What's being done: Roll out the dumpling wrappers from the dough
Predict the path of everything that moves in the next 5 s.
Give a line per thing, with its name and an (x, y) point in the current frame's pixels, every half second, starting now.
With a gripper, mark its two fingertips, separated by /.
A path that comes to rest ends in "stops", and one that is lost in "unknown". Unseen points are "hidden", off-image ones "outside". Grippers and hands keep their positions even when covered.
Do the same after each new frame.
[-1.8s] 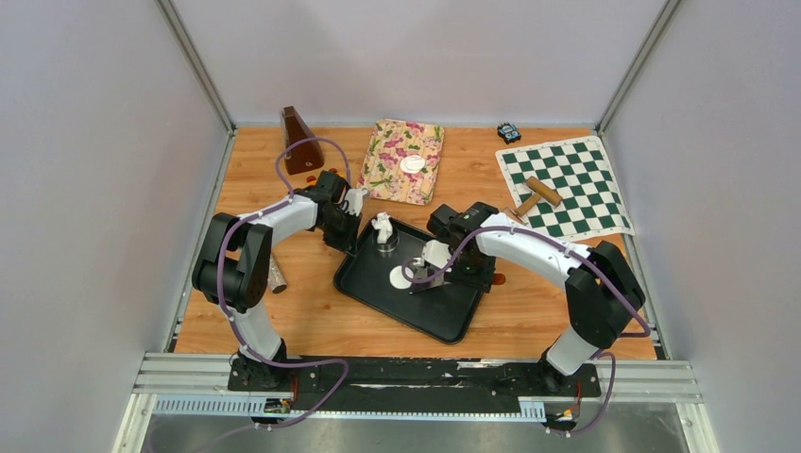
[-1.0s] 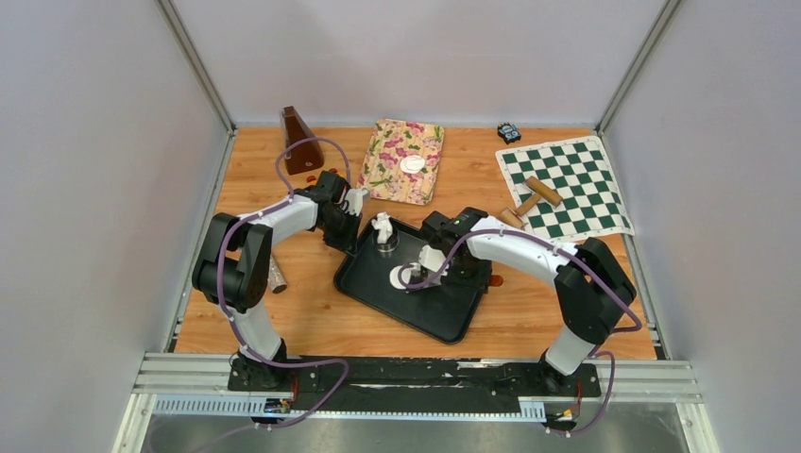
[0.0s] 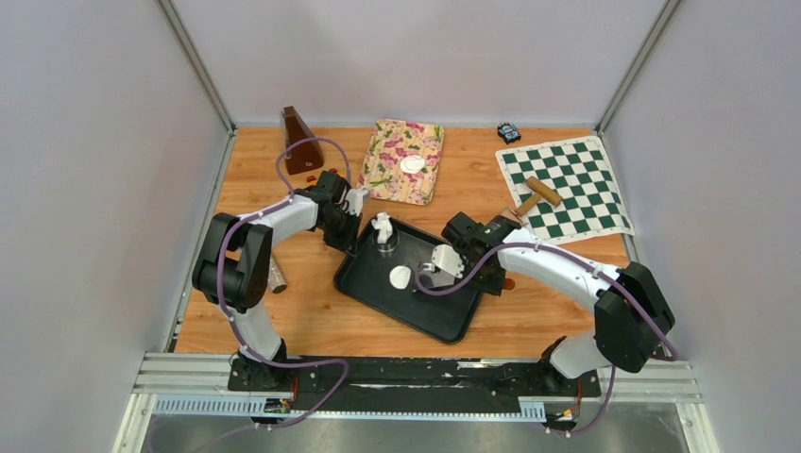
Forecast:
metal spatula with wooden handle: (463, 274) (461, 281) (456, 281) (449, 278) (448, 274) (460, 289) (455, 283) (452, 280) (452, 281) stops
robot's right gripper: (493, 293)/(495, 284) (493, 297)/(494, 289) (487, 295)/(488, 286) (484, 295)/(486, 286) (477, 287)/(479, 279) (499, 308)/(500, 299) (489, 297)/(490, 289) stops

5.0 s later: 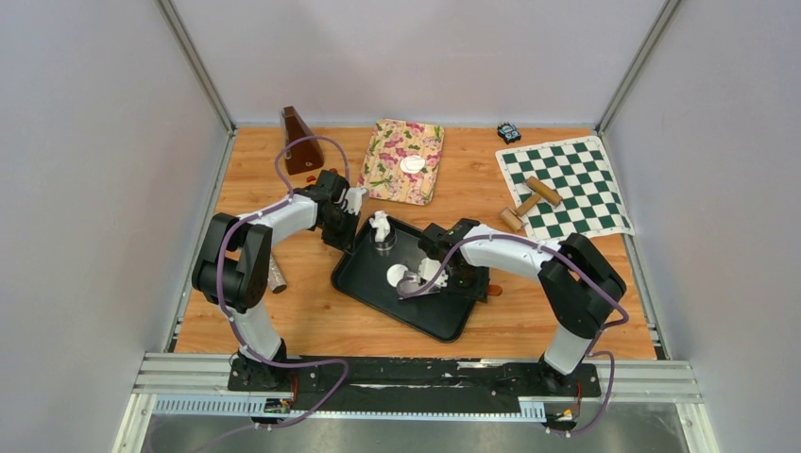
metal spatula with wooden handle: (447, 285) (453, 278) (444, 272) (438, 269) (444, 275) (442, 273) (442, 272) (440, 270) (437, 268) (433, 265) (432, 252)
robot's right gripper: (485, 301)/(486, 292) (492, 291)/(493, 283) (492, 289)/(493, 280) (479, 279)/(480, 270) (491, 285)/(492, 276) (486, 278)/(486, 269) (489, 279)/(489, 271) (484, 279)/(485, 270) (481, 281)/(482, 273) (477, 281)/(478, 273) (478, 252)/(480, 243)

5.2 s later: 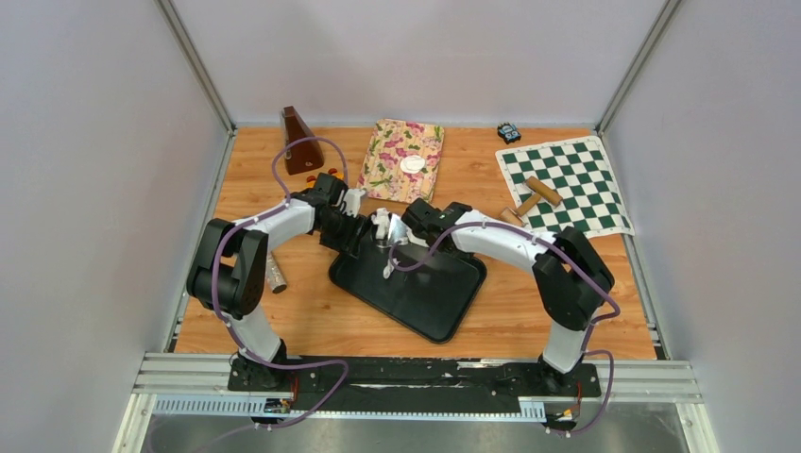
metal spatula with wooden handle: (432, 248) (430, 261) (440, 268) (435, 259) (442, 262) (445, 253) (437, 218) (435, 219) (433, 215) (431, 211) (433, 207)
robot's left gripper: (343, 250)/(357, 255) (338, 248)/(352, 251) (338, 248)/(351, 251) (338, 248)/(351, 251) (339, 248)/(353, 252) (337, 247)/(356, 252) (360, 187)/(377, 194) (399, 208)/(407, 210) (408, 208)/(408, 208) (405, 200)/(405, 200) (405, 198)/(405, 198)
robot's right gripper: (474, 246)/(476, 237) (470, 250)/(470, 241) (491, 263)/(490, 254) (471, 243)/(470, 235) (480, 251)/(479, 242) (492, 256)/(492, 248) (474, 233)/(477, 224) (467, 232)/(470, 223) (459, 243)/(469, 216) (465, 232)/(479, 199) (467, 243)/(476, 205)

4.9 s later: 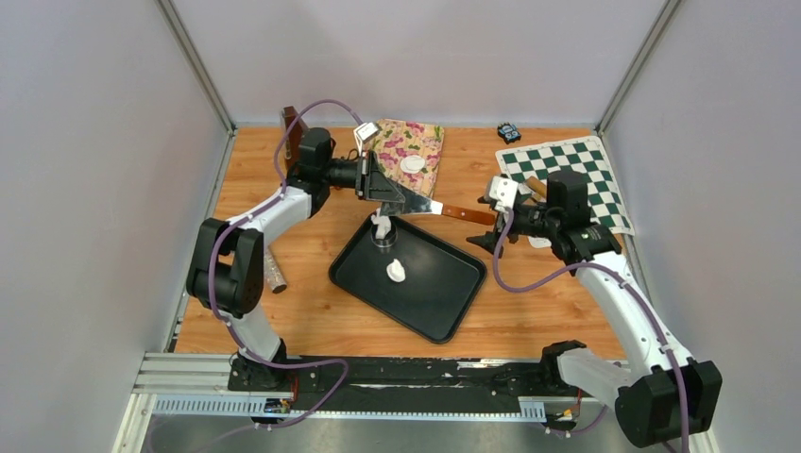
metal spatula with wooden handle: (433, 208) (433, 205) (432, 206) (432, 205) (432, 205) (433, 201) (447, 233) (465, 276) (449, 277) stops
robot's left gripper: (405, 199)/(405, 199) (404, 197)/(404, 197) (403, 198)/(403, 198) (403, 196)/(403, 196) (403, 197)/(403, 197) (392, 194)/(394, 192) (343, 195)/(360, 197) (339, 231)/(356, 237) (337, 237)/(349, 241) (348, 242)/(348, 242) (348, 242)/(348, 242)
robot's right gripper: (467, 238)/(477, 201) (463, 235)/(471, 200) (453, 229)/(457, 202) (452, 227)/(457, 199) (454, 217)/(456, 207) (459, 218)/(460, 207) (488, 256)/(490, 246) (493, 293)/(495, 284) (472, 298)/(475, 290) stops

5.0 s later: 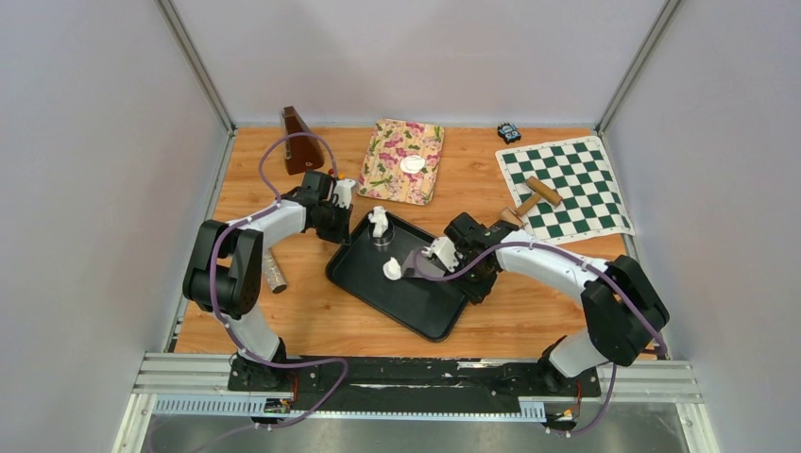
metal spatula with wooden handle: (448, 270) (446, 274) (443, 274) (446, 262) (448, 260) (445, 268) (439, 269) (436, 260) (424, 244) (432, 245) (438, 245)
small white dough wrapper: (392, 269) (390, 269) (390, 268) (392, 264) (392, 263) (391, 262) (389, 260) (386, 257) (372, 242) (375, 245) (379, 246)
robot's right gripper: (473, 303)/(477, 296) (473, 305)/(477, 297) (471, 305)/(474, 298) (472, 296)/(476, 289) (473, 290)/(478, 283) (475, 304)/(479, 297) (463, 301)/(468, 295) (460, 294)/(465, 288) (443, 268)/(448, 261) (453, 270)/(457, 263) (465, 270)/(469, 263)

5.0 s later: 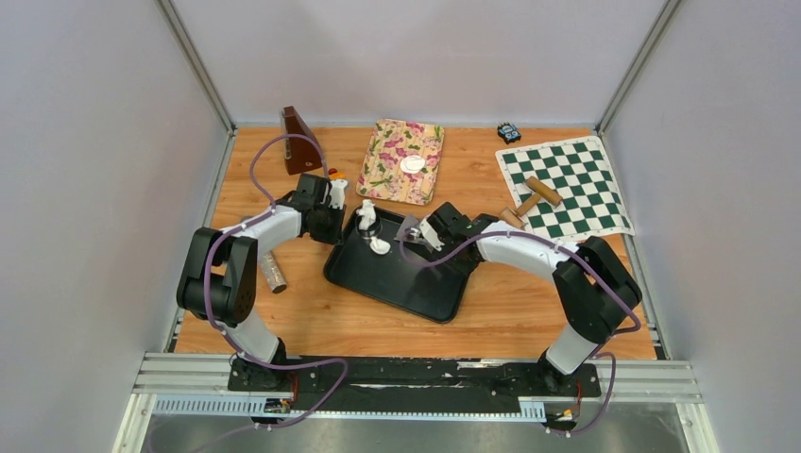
metal spatula with wooden handle: (438, 245) (435, 246) (427, 250) (416, 258) (418, 262) (430, 262) (434, 259) (427, 254) stops
robot's right gripper: (465, 269)/(470, 262) (460, 267)/(465, 260) (447, 274)/(451, 266) (441, 292)/(445, 285) (456, 281)/(460, 274) (471, 292)/(476, 285) (468, 291)/(472, 284) (456, 280)/(460, 273) (456, 292)/(460, 286) (455, 293)/(460, 288) (450, 285)/(455, 279)

